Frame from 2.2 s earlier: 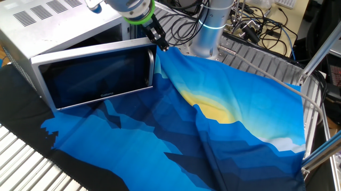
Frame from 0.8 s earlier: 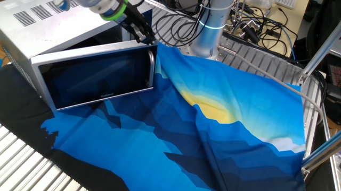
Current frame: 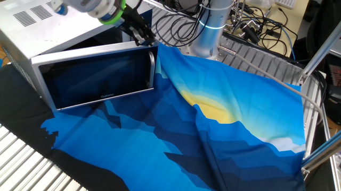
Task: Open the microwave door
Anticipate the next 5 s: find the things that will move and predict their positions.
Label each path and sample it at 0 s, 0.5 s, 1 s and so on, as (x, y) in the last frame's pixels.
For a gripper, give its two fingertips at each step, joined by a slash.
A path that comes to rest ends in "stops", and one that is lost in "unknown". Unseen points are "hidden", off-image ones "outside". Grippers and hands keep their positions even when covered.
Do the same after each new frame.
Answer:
black two-finger gripper: (148, 46)/(153, 44) (150, 50)/(156, 47) (149, 50)/(155, 47) (150, 48)/(155, 45) (148, 44)/(153, 42) (151, 44)/(155, 41) (153, 44)/(156, 41) (158, 43)/(158, 40) (160, 40)/(155, 36) (161, 41)/(153, 35) (160, 40)/(152, 35)

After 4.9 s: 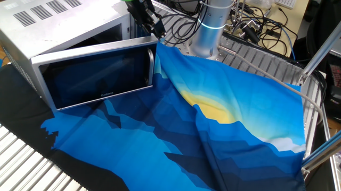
black two-finger gripper: (160, 40)/(151, 34) (160, 41)/(153, 35) (168, 45)/(161, 39) (172, 54)/(166, 47) (171, 67)/(164, 58) (170, 66)/(163, 57) (172, 67)/(162, 57) (174, 67)/(158, 56) (178, 67)/(161, 57) (181, 81)/(167, 72) (185, 95)/(172, 86)

